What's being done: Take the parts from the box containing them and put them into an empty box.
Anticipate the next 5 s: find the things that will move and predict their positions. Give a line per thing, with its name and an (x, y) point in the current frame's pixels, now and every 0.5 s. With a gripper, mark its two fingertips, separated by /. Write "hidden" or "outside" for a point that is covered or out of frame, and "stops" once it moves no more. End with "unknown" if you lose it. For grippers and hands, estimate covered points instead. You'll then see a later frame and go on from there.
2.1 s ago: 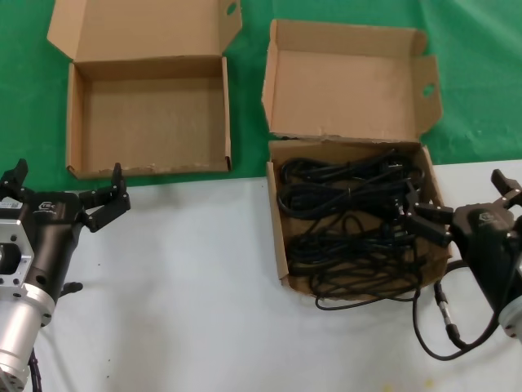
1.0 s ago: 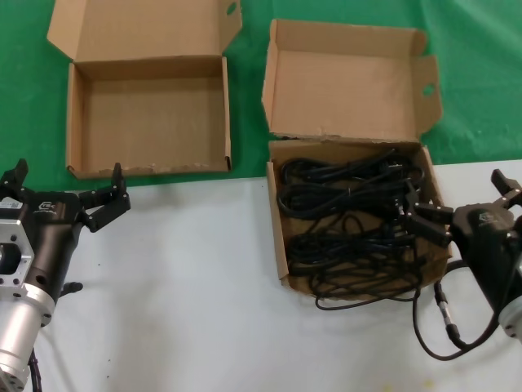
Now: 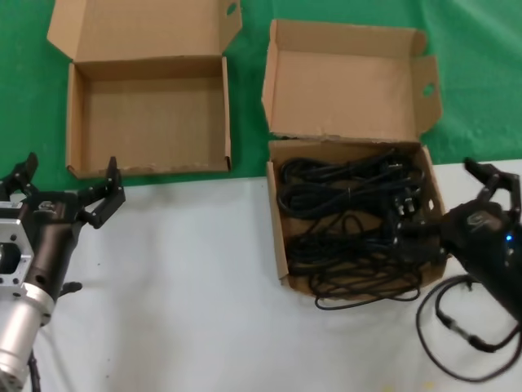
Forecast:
bundled black power cord: (349, 199) (349, 199) (349, 199) (349, 199) (349, 199) (349, 202) (325, 149) (215, 86) (174, 75) (169, 76) (169, 76)
robot's left gripper: (34, 156)/(112, 159) (49, 152)/(101, 154) (66, 149)/(86, 150) (73, 149)/(79, 149) stops
robot's right gripper: (383, 206)/(463, 162) (375, 258)/(393, 166) (391, 249)/(374, 164) (384, 238)/(366, 169) (372, 226)/(359, 181) (365, 213)/(360, 194) (343, 155)/(340, 142) (236, 90)/(234, 77) (175, 64)/(173, 47) (216, 46)/(219, 5) (311, 45)/outside

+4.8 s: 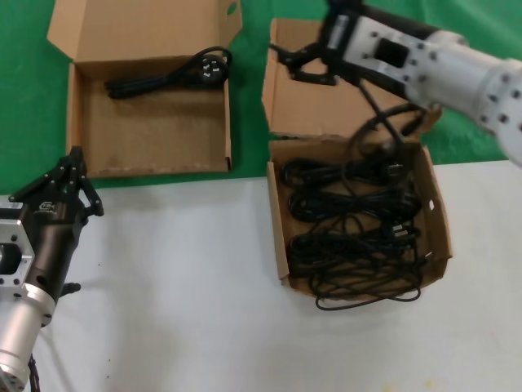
robot's left gripper: (73, 149)/(79, 149) (73, 149)/(80, 149) (67, 150)/(84, 150) (53, 152)/(95, 154) (34, 158)/(109, 161) (24, 163)/(115, 166) stops
robot's right gripper: (275, 39)/outside (332, 55)/outside (329, 78)/outside (335, 99)/(409, 30) (351, 122)/(432, 70) (374, 149)/(459, 116) (401, 181)/(486, 165) (405, 185)/(489, 171) stops

